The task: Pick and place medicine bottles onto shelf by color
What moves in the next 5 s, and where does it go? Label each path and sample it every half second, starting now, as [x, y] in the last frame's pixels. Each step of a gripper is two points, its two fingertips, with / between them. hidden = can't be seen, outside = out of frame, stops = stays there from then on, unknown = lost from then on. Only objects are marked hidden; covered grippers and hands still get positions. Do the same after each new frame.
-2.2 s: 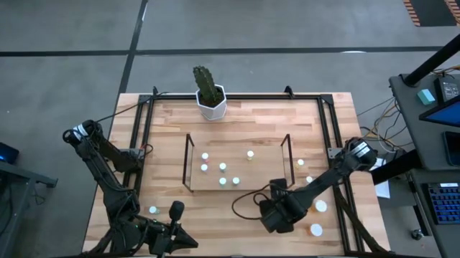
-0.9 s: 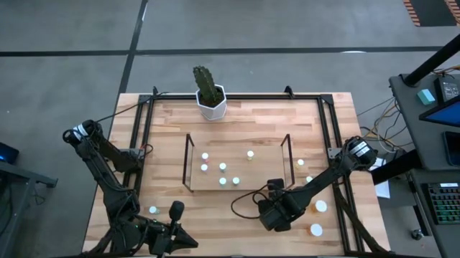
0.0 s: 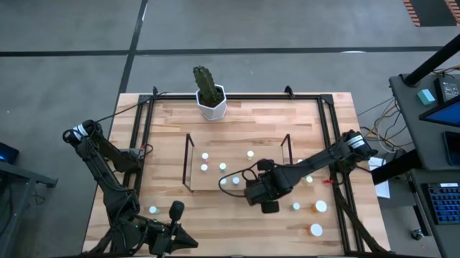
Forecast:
robot's left gripper: [198, 246]/[198, 246] [198, 246]/[198, 246] [198, 246]/[198, 246] [198, 246]/[198, 246] [199, 244]/[199, 244] [180, 238]/[180, 238] [174, 236]/[174, 236] [167, 230]/[168, 231] [171, 221]/[177, 230] [173, 221]/[178, 228] [181, 236]/[184, 241]
robot's right gripper: [262, 189]/[262, 184] [261, 184]/[260, 178] [262, 182]/[262, 176] [262, 184]/[262, 175] [257, 205]/[259, 196] [258, 221]/[258, 214] [267, 218]/[267, 210] stops

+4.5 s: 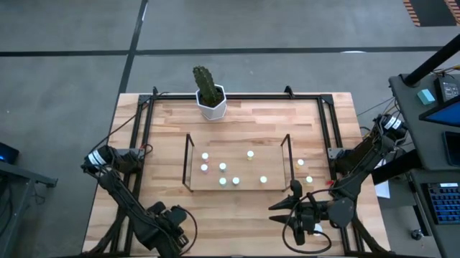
small yellow bottle with white cap: hidden hidden [231, 218] [241, 191] [250, 167] [252, 168] hidden hidden [246, 171] stops
robot's left gripper: [173, 221]/[178, 228] [181, 236]/[184, 241] [220, 231]/[221, 238] [244, 182]/[244, 188] [247, 162]/[248, 167] [250, 162]/[250, 167] [248, 164]/[249, 169] [247, 167]/[248, 171] [245, 166]/[246, 173] [246, 165]/[247, 173] [234, 177]/[233, 186]
robot's right gripper: [269, 217]/[268, 210] [269, 217]/[268, 210] [270, 218]/[269, 210] [281, 222]/[280, 214] [284, 220]/[285, 212] [284, 218]/[285, 210] [284, 218]/[285, 210] [284, 218]/[285, 210] [284, 218]/[285, 210] [284, 218]/[285, 210] [277, 207]/[278, 199]

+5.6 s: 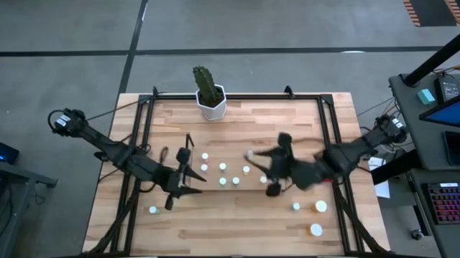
robot's left gripper: [206, 182]/[203, 191] [194, 166]/[192, 175] [190, 164]/[189, 173] [190, 164]/[189, 173] [190, 164]/[189, 173] [190, 164]/[189, 173] [190, 164]/[189, 173] [191, 164]/[190, 173] stops
robot's right gripper: [252, 162]/[254, 155] [247, 150]/[248, 141] [248, 170]/[248, 159] [246, 172]/[246, 162] [246, 174]/[245, 164] [246, 171]/[246, 166] [257, 167]/[257, 162] [264, 165]/[264, 160] [262, 167]/[263, 162] [260, 168]/[261, 160] [259, 166]/[260, 158]

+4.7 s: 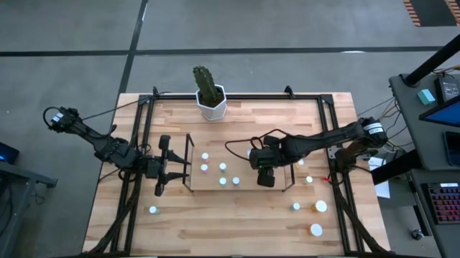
small green bottle with white cap: [155, 210] [155, 210] [155, 210] hidden hidden hidden hidden hidden [201, 202] [217, 163] hidden
robot's left gripper: [191, 164]/[190, 174] [199, 170]/[198, 180] [198, 197]/[198, 205] [154, 216]/[159, 223] [150, 208]/[159, 216] [148, 205]/[157, 212] [151, 210]/[155, 213] [161, 234]/[163, 239] [199, 196]/[200, 202] [218, 157]/[218, 162] [220, 143]/[219, 148]
robot's right gripper: [259, 168]/[260, 159] [256, 168]/[258, 159] [257, 182]/[257, 174] [262, 187]/[261, 178] stops

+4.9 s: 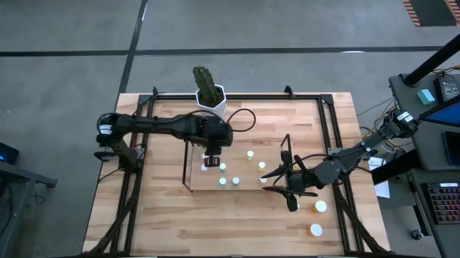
robot's left gripper: [220, 142]/[220, 147] [218, 148]/[218, 153] [220, 149]/[220, 154] [220, 147]/[219, 152] [219, 148]/[219, 153] [221, 148]/[221, 153] [220, 148]/[220, 154] [221, 146]/[221, 154] [223, 150]/[223, 158] [219, 152]/[219, 155] [215, 146]/[215, 146]

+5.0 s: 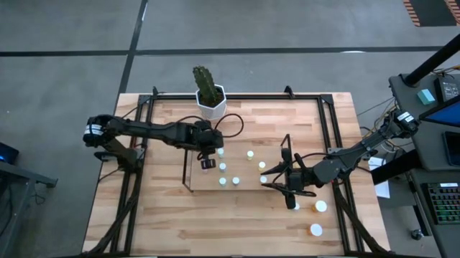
robot's left gripper: [215, 146]/[215, 146] [215, 150]/[215, 150] [217, 151]/[217, 151] [223, 160]/[223, 160] [219, 204]/[219, 204] [213, 214]/[213, 214] stops
robot's right gripper: [261, 184]/[260, 175] [261, 183]/[260, 175] [261, 182]/[260, 174] [263, 186]/[262, 177] [273, 222]/[270, 212] [295, 227]/[297, 220] [299, 218]/[304, 210] [295, 213]/[303, 204] [293, 211]/[300, 201] [293, 211]/[296, 205] [291, 217]/[294, 212]

